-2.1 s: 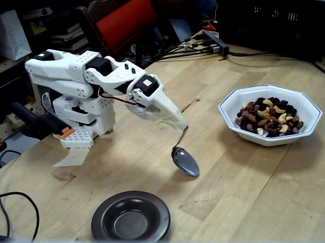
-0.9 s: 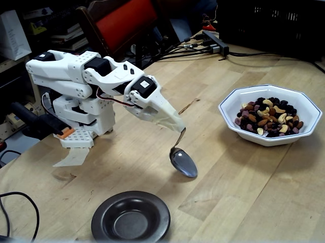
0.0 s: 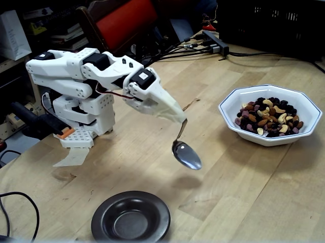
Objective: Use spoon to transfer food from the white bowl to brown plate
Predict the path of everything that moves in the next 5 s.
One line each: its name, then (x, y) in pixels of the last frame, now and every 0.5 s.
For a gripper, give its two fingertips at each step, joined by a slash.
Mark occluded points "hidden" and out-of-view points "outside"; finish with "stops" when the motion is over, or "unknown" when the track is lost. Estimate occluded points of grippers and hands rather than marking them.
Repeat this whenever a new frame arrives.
metal spoon: (185, 151) (181, 156) (191, 123) (192, 138) (217, 133) (229, 132) (231, 133) (231, 133) (232, 131) (240, 121) (247, 97)
white taped gripper: (186, 118)/(182, 123) (186, 125)/(183, 129) (189, 85)/(185, 90) (196, 103)/(192, 108) (220, 94)/(216, 99) (231, 91)/(227, 96) (233, 93)/(229, 98) (233, 93)/(229, 98) (234, 91)/(230, 96) (241, 82)/(237, 87) (248, 60)/(245, 66)

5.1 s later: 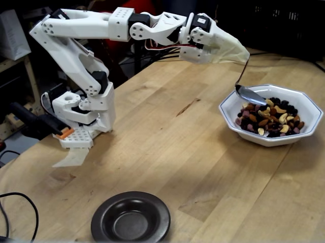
metal spoon: (248, 92) (247, 81) (246, 79) (246, 79) (247, 81) (246, 87) (260, 82) (263, 94) (259, 111) (264, 114) (261, 117)
white taped gripper: (249, 55)/(246, 61) (248, 47)/(245, 52) (247, 46)/(244, 51) (247, 46)/(244, 51) (247, 46)/(245, 51) (249, 51)/(246, 55) (258, 46)/(255, 51) (263, 59)/(260, 64) (263, 78)/(260, 82) (267, 82)/(264, 86) (264, 85)/(261, 89)

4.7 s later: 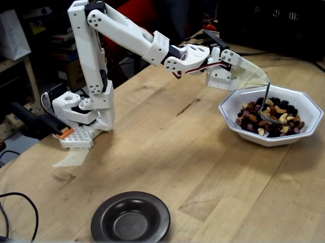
metal spoon: (267, 112) (256, 120) (245, 123) (240, 117) (243, 114) (246, 111) (248, 111) (249, 118) (249, 125) (251, 127) (254, 129)
white taped gripper: (270, 80)/(267, 85) (260, 88)/(257, 92) (247, 90)/(244, 94) (238, 86)/(235, 90) (242, 84)/(239, 88) (245, 81)/(242, 85) (248, 82)/(245, 86) (249, 88)/(246, 92) (250, 94)/(247, 98) (251, 96)/(248, 100) (252, 97)/(249, 101)

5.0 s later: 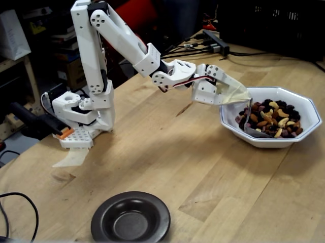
metal spoon: (254, 129) (251, 123) (251, 119) (255, 109) (261, 100) (267, 89) (273, 87) (274, 108) (234, 155) (183, 188) (148, 209)
portion of nuts and dried fruit: (262, 124) (262, 121) (261, 116) (264, 109) (269, 103) (275, 92) (284, 90) (284, 112) (243, 164) (188, 200) (151, 223)
white taped gripper: (252, 97)/(249, 101) (251, 90)/(248, 94) (252, 87)/(249, 91) (254, 78)/(251, 83) (257, 70)/(255, 75) (260, 58)/(257, 64) (261, 52)/(259, 58) (256, 66)/(253, 73) (220, 103)/(216, 111) (173, 130)/(167, 137) (142, 155)/(135, 161)

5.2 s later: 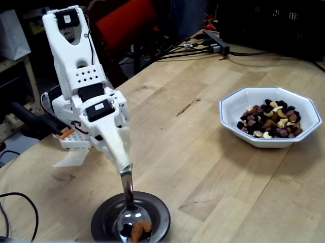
metal spoon: (134, 218) (126, 198) (123, 192) (116, 185) (105, 171) (98, 174) (96, 184) (98, 188) (97, 186) (120, 175) (158, 158)
portion of nuts and dried fruit: (137, 232) (129, 210) (126, 204) (118, 196) (107, 183) (99, 186) (110, 202) (123, 213) (130, 219) (133, 222) (134, 222)
white taped gripper: (129, 166)/(123, 171) (122, 142)/(115, 147) (119, 138)/(112, 144) (115, 132)/(109, 137) (109, 118)/(103, 123) (109, 125)/(103, 129) (112, 139)/(106, 141) (119, 145)/(113, 147) (122, 144)/(116, 146) (139, 132)/(133, 135) (167, 113)/(162, 117)

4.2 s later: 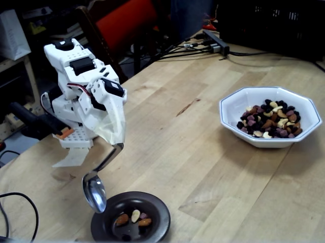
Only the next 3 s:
metal spoon: (97, 186) (135, 169) (174, 151) (212, 134) (244, 120) (268, 108) (260, 108)
white taped gripper: (122, 144)/(116, 146) (150, 125)/(145, 128) (178, 105)/(173, 110) (206, 86)/(201, 92) (234, 73)/(230, 80) (254, 63)/(250, 70) (245, 63)/(242, 70)

